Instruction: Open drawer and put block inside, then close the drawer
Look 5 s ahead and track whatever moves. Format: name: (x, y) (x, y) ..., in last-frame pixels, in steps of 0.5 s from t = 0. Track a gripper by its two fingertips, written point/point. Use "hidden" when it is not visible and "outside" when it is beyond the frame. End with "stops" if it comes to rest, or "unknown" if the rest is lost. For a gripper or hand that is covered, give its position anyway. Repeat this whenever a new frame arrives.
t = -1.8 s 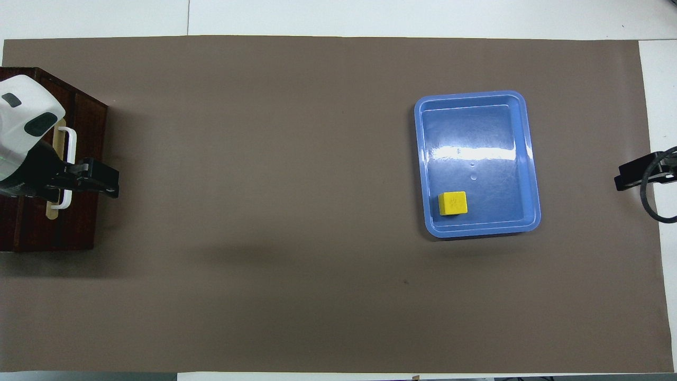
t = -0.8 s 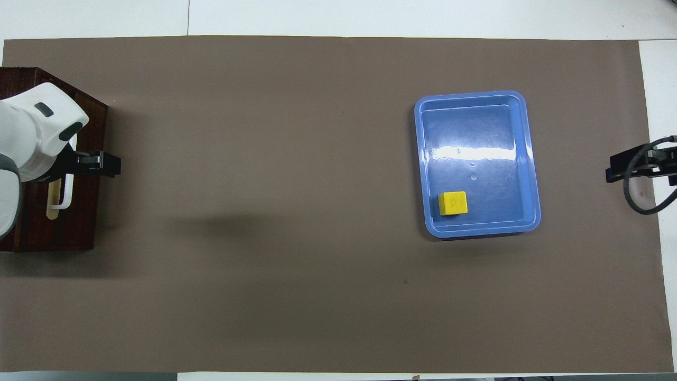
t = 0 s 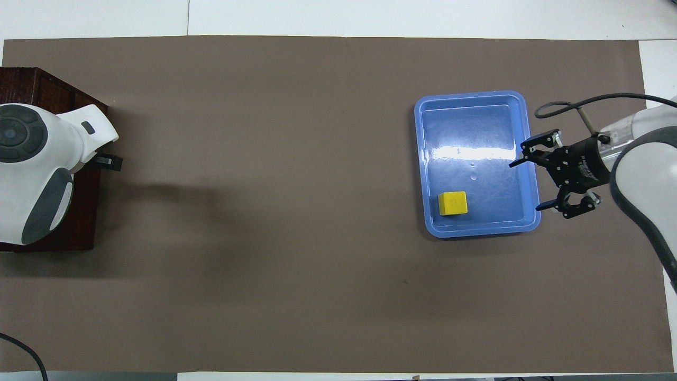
yellow block: (453, 203) (453, 203) (453, 203) (453, 203) (453, 203) (453, 203) (453, 203) (455, 197) (443, 175) (384, 155) (346, 151)
wooden drawer with white handle: (23, 166) (27, 166) (62, 165) (75, 165) stops
robot's left gripper: (103, 161)/(53, 152) (116, 161)/(69, 152) (172, 157)/(127, 154) (182, 158)/(138, 156) (172, 146)/(122, 151) (196, 151)/(150, 183) (218, 151)/(199, 202) (225, 162)/(221, 209) (237, 158)/(237, 204) (263, 139)/(270, 186) (300, 140)/(310, 186)
robot's right gripper: (533, 205)/(509, 165) (481, 212)/(469, 173) (468, 214)/(458, 178) (466, 215)/(455, 179) (464, 218)/(453, 182) (464, 220)/(452, 184) (454, 216)/(447, 193) (454, 212)/(448, 191) (443, 182)/(435, 158) (387, 163)/(383, 136) (335, 168)/(334, 141)

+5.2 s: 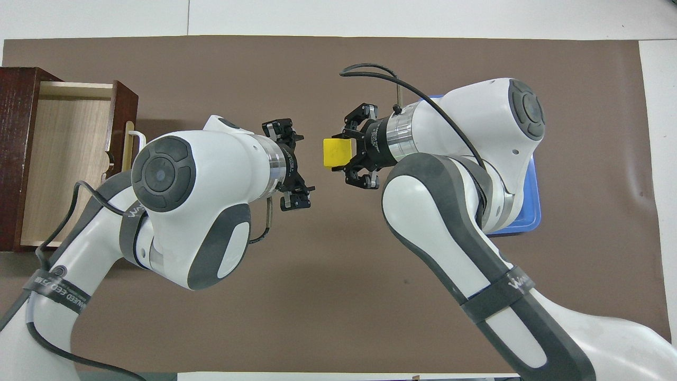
yellow block: (338, 152) (341, 150) (341, 149) (341, 150) (331, 155) (248, 150) (96, 129) (61, 144) (69, 160) (64, 167) (36, 168)
wooden drawer with white handle: (77, 165) (77, 165) (77, 165) (77, 165) (77, 165) (77, 165) (77, 165) (77, 165) (77, 165) (76, 165) (49, 165)
robot's left gripper: (303, 138)/(314, 182) (307, 127)/(320, 171) (325, 132)/(336, 176) (329, 139)/(335, 166) (330, 142)/(336, 169) (238, 124)/(242, 153) (59, 118)/(63, 149) (68, 141)/(69, 169) (73, 125)/(69, 172) (130, 136)/(121, 180) (85, 137)/(74, 180)
robot's right gripper: (337, 166)/(336, 139) (339, 164)/(339, 138) (338, 165)/(338, 138) (338, 166)/(339, 139) (341, 172)/(343, 132) (358, 167)/(361, 122) (430, 157)/(428, 111) (517, 173)/(497, 127) (591, 181)/(549, 149) (663, 174)/(605, 170) outside/(628, 186)

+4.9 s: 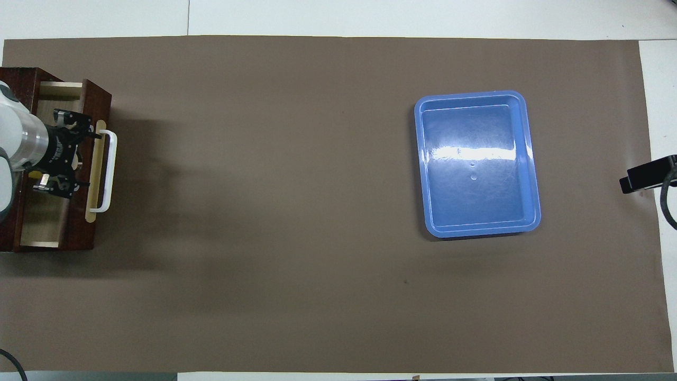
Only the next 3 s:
wooden drawer with white handle: (53, 165) (24, 166) stops
robot's left gripper: (95, 136)/(85, 180) (52, 144)/(36, 187) (82, 162)/(44, 200) (100, 199)/(41, 215) (119, 194)/(63, 199) (117, 191)/(59, 196) (113, 192)/(55, 197)
robot's right gripper: outside/(627, 185) outside/(629, 183) outside/(620, 171) (668, 170)/(609, 173) stops

